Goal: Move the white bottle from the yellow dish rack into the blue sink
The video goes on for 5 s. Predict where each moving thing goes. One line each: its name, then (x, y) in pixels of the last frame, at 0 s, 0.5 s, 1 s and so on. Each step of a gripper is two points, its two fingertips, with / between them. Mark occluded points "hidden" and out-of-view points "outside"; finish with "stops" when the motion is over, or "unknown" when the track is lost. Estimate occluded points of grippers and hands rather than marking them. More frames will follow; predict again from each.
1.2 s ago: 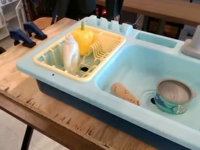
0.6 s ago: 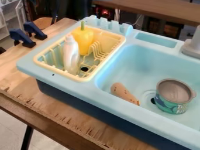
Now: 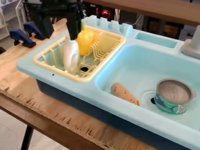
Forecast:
white plastic bottle: (71, 56) (71, 56) (71, 56) (71, 56) (72, 56) (83, 52) (102, 46) (120, 41) (131, 45) (134, 61) (134, 68)
black robot gripper: (48, 38)/(73, 40) (54, 36)/(80, 36) (54, 42)/(81, 44) (54, 48)/(81, 53) (61, 50)/(82, 53) (74, 46)/(93, 48) (92, 39)/(111, 41) (109, 32)/(129, 34) (121, 35)/(140, 38) (127, 51)/(145, 55) (126, 61)/(147, 66)

